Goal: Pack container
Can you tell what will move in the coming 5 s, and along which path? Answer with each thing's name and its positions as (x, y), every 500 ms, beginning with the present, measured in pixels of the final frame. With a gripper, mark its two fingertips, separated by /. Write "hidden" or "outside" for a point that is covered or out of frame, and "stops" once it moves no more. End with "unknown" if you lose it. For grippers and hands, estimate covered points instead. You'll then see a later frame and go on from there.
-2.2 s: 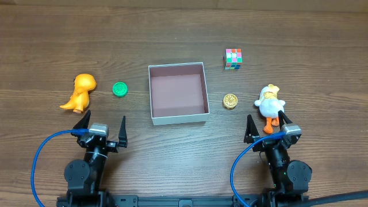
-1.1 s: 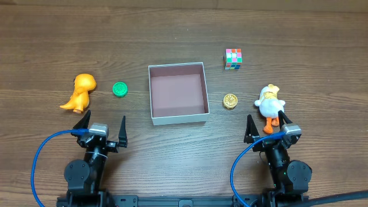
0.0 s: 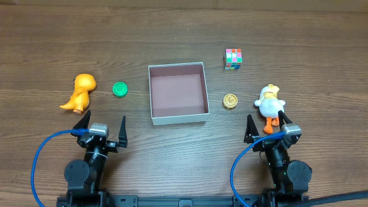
robot's right gripper: (249, 116)/(279, 112) (249, 116)/(279, 112) (250, 114)/(280, 108) (255, 97)/(286, 94) (239, 52)/(264, 55) (230, 56)/(259, 57) (227, 53)/(253, 54) (227, 53)/(253, 53) (227, 54)/(253, 54) (227, 56)/(252, 54) (225, 58)/(250, 57)

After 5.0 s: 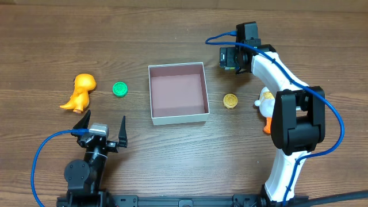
multicolored puzzle cube: (233, 59) (233, 59) (233, 59) (233, 59) (233, 59) (237, 48) (231, 48) (216, 59) (201, 63) (197, 69) (194, 74)
robot's right gripper: (225, 58)/(250, 57) (226, 58)/(245, 57) (225, 61)/(244, 60) (226, 59)/(243, 57) (229, 58)/(243, 57) (231, 48)/(245, 47) (232, 26)/(249, 24) (209, 56)/(226, 52) (194, 59)/(211, 57) (191, 67)/(207, 66) (188, 73)/(203, 72)

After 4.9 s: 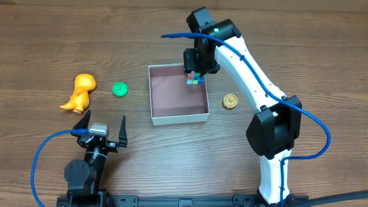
multicolored puzzle cube: (195, 74) (191, 76) (189, 80) (191, 81) (193, 84) (193, 85) (193, 85) (193, 85) (193, 84) (193, 84) hidden
robot's right gripper: (188, 71)/(204, 70) (185, 74)/(199, 73) (183, 78)/(198, 76) (185, 77)/(199, 75) (182, 77)/(202, 74) (188, 75)/(197, 73) (198, 87)/(198, 87) (195, 86)/(195, 86) (197, 93)/(197, 93) (193, 90)/(195, 90) (196, 89)/(196, 89)

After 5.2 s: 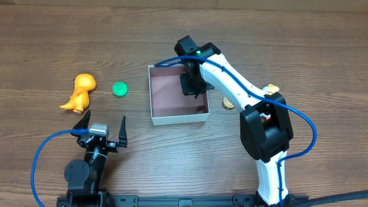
robot's right gripper: (197, 92)/(197, 92) (187, 82)/(187, 82) (178, 82)/(179, 82) (176, 83)/(177, 83) (180, 82)/(180, 82) (182, 81)/(182, 81) stops

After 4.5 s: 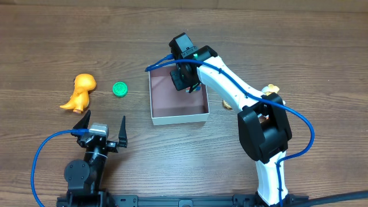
robot's right gripper: (184, 82)/(184, 82) (184, 79)/(184, 79) (186, 78)/(186, 78) (187, 77)/(187, 77) (188, 78)/(188, 78) (187, 71)/(188, 71) (198, 45)/(214, 40) (258, 34)/(292, 36) (282, 81)/(313, 87) (263, 104)/(290, 110) (259, 105)/(285, 110)

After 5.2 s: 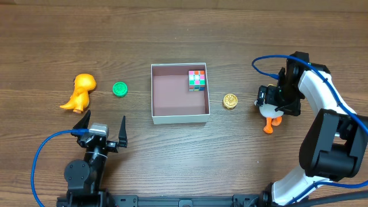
white plush duck: (270, 107) (270, 106) (270, 90) (245, 68) (214, 78) (200, 80) (200, 81) (202, 92) (201, 90) (200, 87) (201, 86)
robot's right gripper: (258, 107)/(284, 112) (268, 111)/(274, 112) (275, 86)/(282, 88) (236, 75)/(242, 75) (207, 86)/(213, 84) (200, 83)/(206, 83) (199, 84)/(205, 83) (201, 94)/(207, 93) (201, 93)/(207, 92) (201, 88)/(207, 88) (202, 86)/(208, 86)

